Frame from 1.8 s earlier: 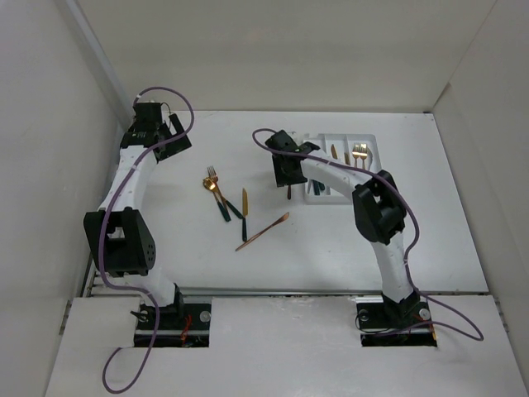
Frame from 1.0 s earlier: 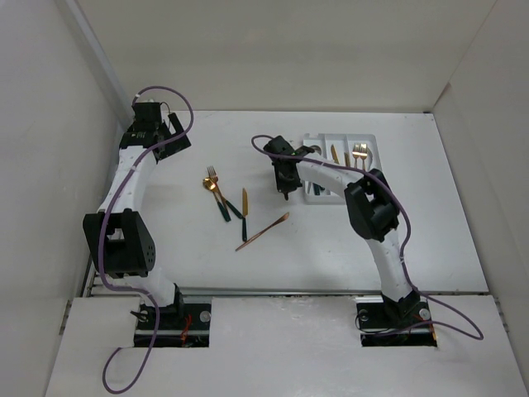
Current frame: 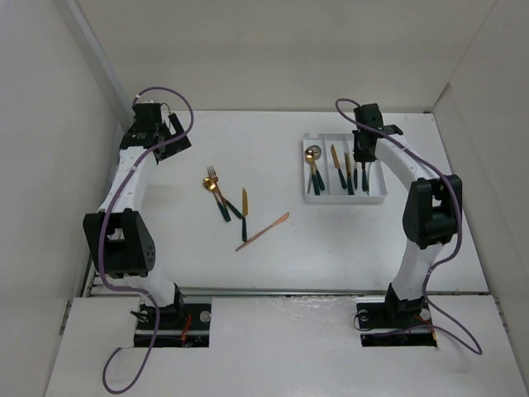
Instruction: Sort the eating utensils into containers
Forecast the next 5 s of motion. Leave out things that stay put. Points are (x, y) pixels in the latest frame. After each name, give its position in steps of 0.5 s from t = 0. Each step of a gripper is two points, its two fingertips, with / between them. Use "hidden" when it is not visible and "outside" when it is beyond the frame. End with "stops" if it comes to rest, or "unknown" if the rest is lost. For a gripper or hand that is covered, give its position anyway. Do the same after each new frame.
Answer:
dark slim metal fork: (364, 149) (368, 169) hidden hidden hidden hidden hidden (368, 170) stops
gold knife with green handle: (245, 214) (245, 214) (245, 214) (245, 214) (247, 215) (255, 213) (264, 186) (302, 133) (345, 143) (341, 155) (338, 163)
robot's left gripper: (159, 157)/(185, 145) (158, 157)/(185, 145) (223, 168)/(248, 176) (235, 220)/(253, 232) (243, 227)/(253, 235) (246, 228)/(248, 229) (251, 205)/(254, 205) (299, 141)/(301, 141) (346, 165)/(348, 164) (343, 169)/(345, 168) (338, 173)/(346, 171)
robot's right gripper: (364, 160)/(364, 160) (360, 173)/(376, 173) (348, 143)/(369, 148) (339, 178)/(359, 182) (348, 177)/(369, 182) (352, 177)/(374, 182) (354, 177)/(375, 182) (364, 166)/(383, 176) (391, 164)/(410, 179) (395, 168)/(415, 183) (396, 169)/(417, 183)

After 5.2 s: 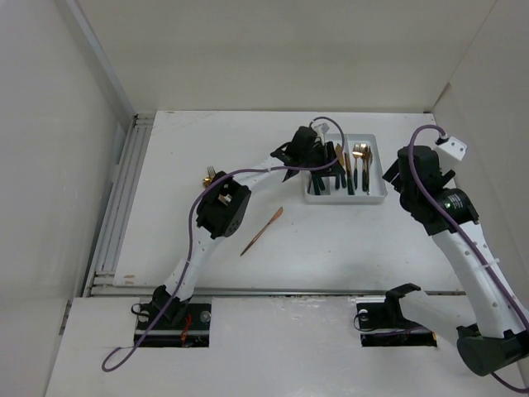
copper knife: (262, 231) (262, 231) (262, 231) (262, 231) (265, 232) (270, 235) (272, 236) (273, 229) (283, 201) (331, 163) (341, 164)
robot's left gripper: (337, 174)/(345, 172) (309, 130)/(318, 132) (181, 137)/(192, 135) (164, 148)/(177, 146) (162, 148)/(177, 146) (160, 149)/(175, 146) (160, 149)/(176, 146) (160, 149)/(175, 146) (158, 150)/(173, 147) (156, 157)/(170, 153) (158, 155)/(171, 151)
robot's right gripper: (396, 169)/(418, 183) (354, 171)/(381, 186) (270, 208)/(290, 213) (246, 232)/(264, 237) (257, 236)/(260, 237) (269, 243)/(275, 243) (269, 242)/(274, 240) (276, 241)/(276, 241) (281, 202)/(281, 202) (342, 160)/(342, 160) (339, 168)/(341, 168)

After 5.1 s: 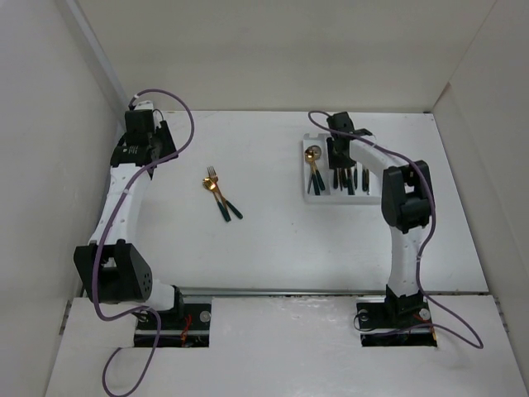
gold fork with green handle: (225, 195) (225, 195) (225, 195) (224, 197) (225, 195) (239, 188) (256, 178) (274, 168) (339, 153) (361, 163) (362, 167)
robot's left gripper: (158, 155)/(171, 151) (166, 163)/(178, 159) (155, 163)/(168, 158) (156, 163)/(169, 158) (156, 163)/(169, 158) (156, 163)/(170, 158) (157, 163)/(171, 158) (158, 163)/(171, 158) (158, 163)/(171, 158) (157, 163)/(171, 158) (184, 182)/(197, 178)
robot's right gripper: (335, 167)/(344, 167) (272, 160)/(290, 154) (233, 203)/(239, 199) (229, 213)/(234, 209) (231, 208)/(233, 207) (240, 215)/(243, 213) (252, 222)/(253, 221) (266, 188)/(268, 188) (372, 153)/(374, 153) (370, 168)/(372, 168) (363, 165)/(378, 165)

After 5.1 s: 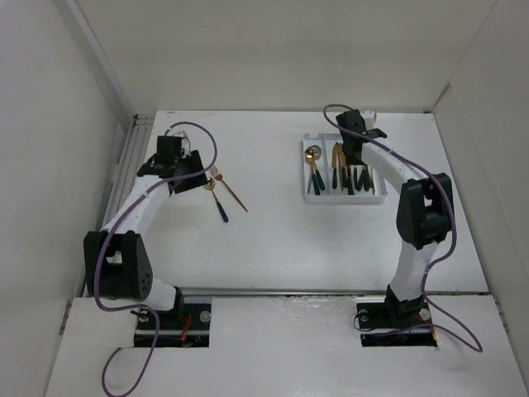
gold spoon with green handle: (215, 199) (220, 197) (225, 193) (223, 193) (221, 193) (214, 193) (218, 168) (280, 146) (319, 157) (317, 169) (317, 169)
robot's left gripper: (194, 186)/(207, 181) (209, 215)/(222, 211) (215, 212)/(224, 210) (222, 197)/(235, 194) (224, 202)/(231, 200) (218, 203)/(221, 202) (210, 183)/(213, 182) (305, 132)/(308, 132) (316, 171)/(319, 171) (312, 166)/(322, 165) (199, 101)/(210, 96)
robot's right gripper: (360, 161)/(376, 161) (325, 160)/(344, 159) (330, 161)/(349, 161) (330, 161)/(349, 161) (334, 160)/(353, 160) (335, 160)/(354, 160) (336, 160)/(356, 161) (364, 145)/(384, 151) (369, 155)/(388, 161) (363, 156)/(386, 161) (285, 159)/(307, 155)

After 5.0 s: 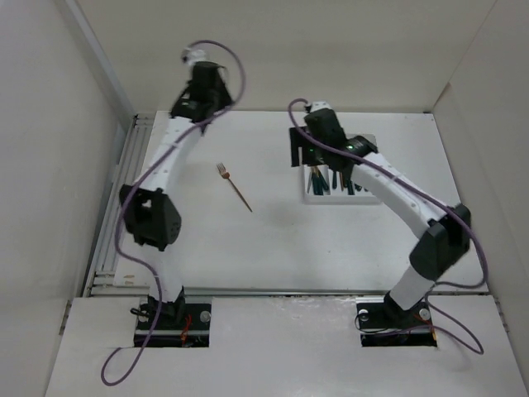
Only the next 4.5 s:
copper fork: (235, 187) (235, 187) (234, 188) (281, 171) (361, 143) (360, 152) (358, 161) (356, 169) stops
robot's left gripper: (215, 102)/(225, 97) (125, 155)/(134, 147) (130, 156)/(138, 147) (127, 156)/(135, 148) (131, 155)/(138, 147) (132, 155)/(139, 147) stops
robot's right gripper: (292, 157)/(315, 154) (227, 196)/(243, 188) (235, 192)/(235, 192) (242, 174)/(242, 174) (356, 141)/(356, 141) (361, 159)/(361, 159) (358, 166)/(369, 165) (423, 121)/(453, 136) (465, 159)/(488, 185) (460, 156)/(484, 182)

